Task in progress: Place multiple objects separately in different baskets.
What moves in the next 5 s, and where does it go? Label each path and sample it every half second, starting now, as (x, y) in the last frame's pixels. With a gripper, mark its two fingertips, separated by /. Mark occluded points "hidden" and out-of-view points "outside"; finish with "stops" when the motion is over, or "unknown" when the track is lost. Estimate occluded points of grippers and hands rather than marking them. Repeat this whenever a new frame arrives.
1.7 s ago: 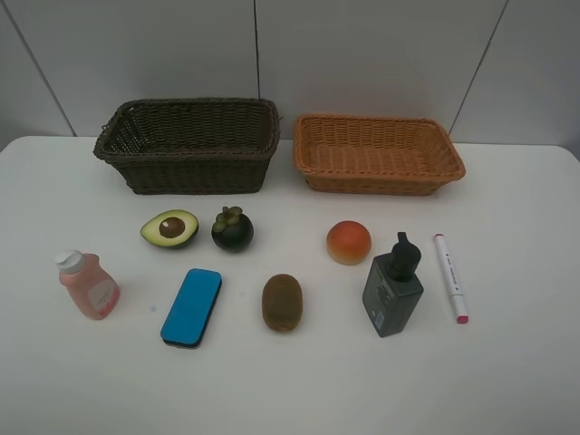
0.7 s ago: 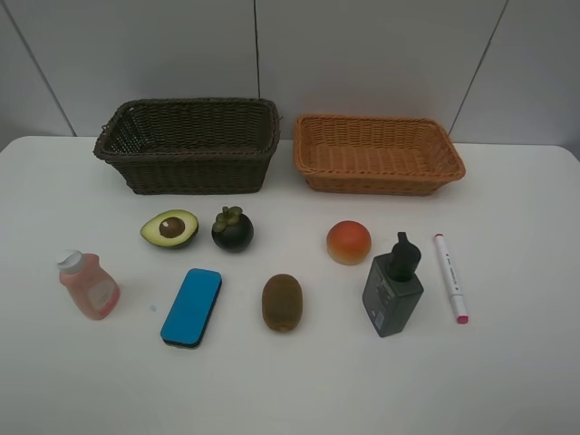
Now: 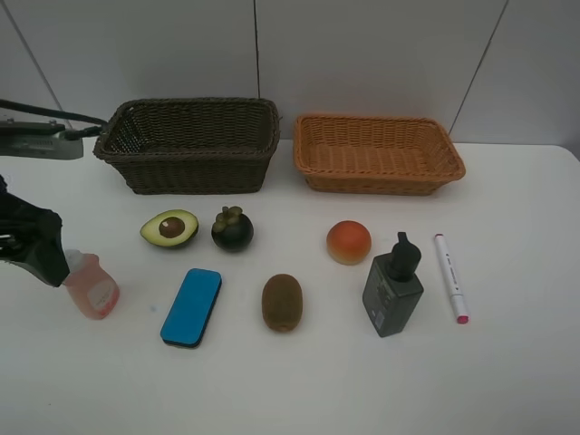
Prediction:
pink bottle with white cap: (90, 285) (89, 285) (88, 285) (94, 228) (108, 100) (152, 122) (178, 136) (190, 142) (201, 148) stops
black gripper: (0, 283)/(58, 286) (19, 286)/(66, 289) (39, 290)/(75, 292) (58, 236)/(87, 237) (76, 108)/(105, 108) (112, 122)/(148, 124) (128, 132)/(168, 139) (129, 139)/(170, 153) (130, 152)/(170, 173) (143, 206)/(164, 225) (152, 224)/(174, 247)

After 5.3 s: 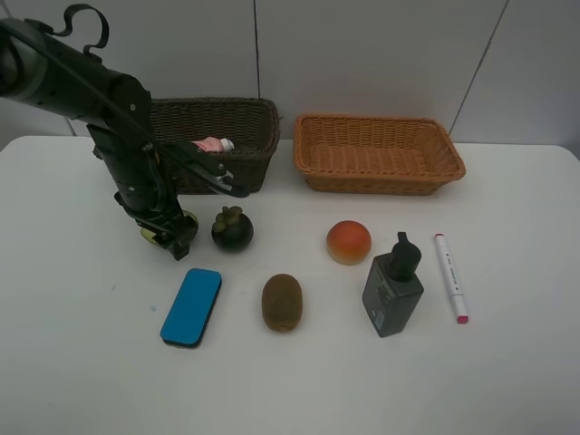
avocado half: (169, 228) (169, 228) (169, 229) (169, 225) (163, 132) (154, 101) (188, 99) (249, 112) (315, 135) (323, 145) (331, 154)
black gripper: (156, 228)/(179, 259) (160, 220)/(183, 249) (162, 224)/(183, 254) (163, 221)/(183, 253) (149, 130)/(187, 149) (132, 105)/(179, 110) (166, 101)/(211, 107) (228, 113)/(271, 119) (291, 132)/(334, 138) (282, 124)/(327, 133) (273, 117)/(320, 127)

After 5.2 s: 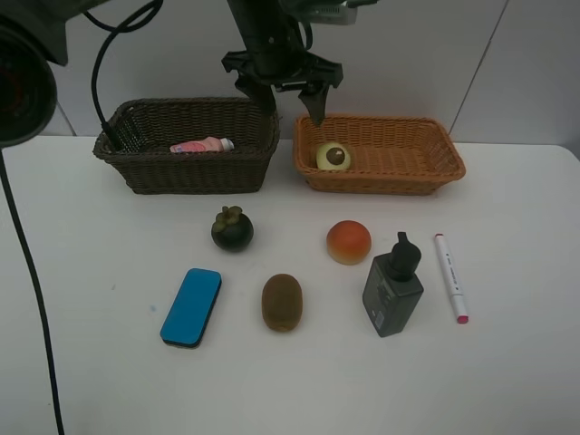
dark mangosteen: (232, 229) (232, 229) (232, 229) (232, 229) (232, 229) (240, 200) (289, 133) (316, 147) (321, 155) stops
black gripper: (270, 115)/(318, 125) (208, 181)/(258, 199) (194, 219)/(242, 233) (201, 235)/(246, 247) (211, 243)/(254, 257) (221, 213)/(262, 226) (272, 147)/(313, 151) (293, 134)/(337, 136) (291, 131)/(340, 130) (263, 131)/(319, 130) (175, 178)/(244, 181)

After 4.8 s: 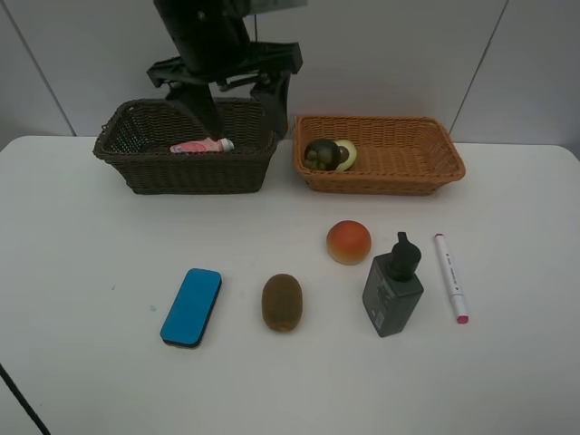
blue board eraser: (191, 307) (191, 307) (191, 307) (191, 307) (191, 307) (190, 308) (188, 309) (186, 310) (210, 138) (178, 109) (170, 127)
black gripper: (217, 139)/(281, 139) (94, 257)/(171, 266) (121, 285)/(191, 291) (167, 299)/(226, 312) (155, 295)/(216, 313) (157, 297)/(213, 313) (162, 304)/(209, 318) (167, 311)/(206, 324) (191, 140)/(231, 145) (159, 110)/(197, 111) (147, 125)/(187, 124)

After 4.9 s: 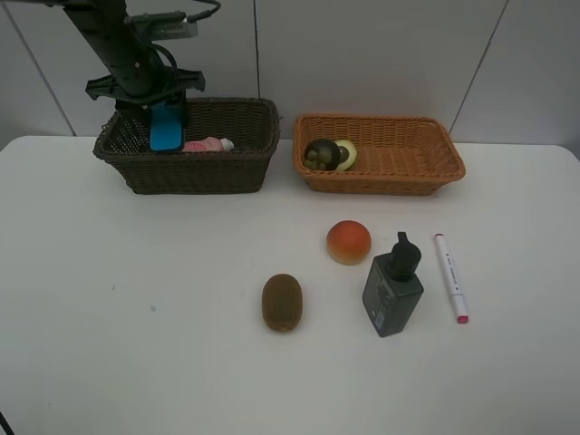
blue board eraser: (168, 124) (181, 142) (184, 146) stops
brown kiwi: (282, 303) (282, 303) (282, 303) (282, 303) (282, 303) (282, 303) (281, 303) (276, 303) (282, 281) (321, 151) (357, 125)
black gripper: (148, 124)/(186, 123) (142, 129)/(194, 126) (170, 109)/(227, 105) (227, 193)/(289, 210) (259, 278)/(332, 299) (239, 289)/(309, 309) (244, 292)/(308, 308) (250, 308)/(298, 321) (260, 291)/(303, 302) (303, 161)/(343, 161) (320, 120)/(363, 117)

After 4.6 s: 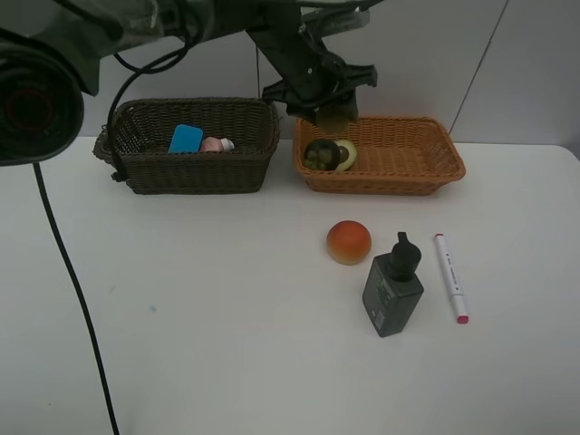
brown kiwi: (333, 114) (366, 129) (400, 143) stops
black gripper: (314, 124)/(354, 121) (322, 119)/(366, 115) (329, 113)/(378, 109) (211, 123)/(259, 123) (94, 133)/(141, 137) (0, 140)/(46, 148) outside outside outside outside outside

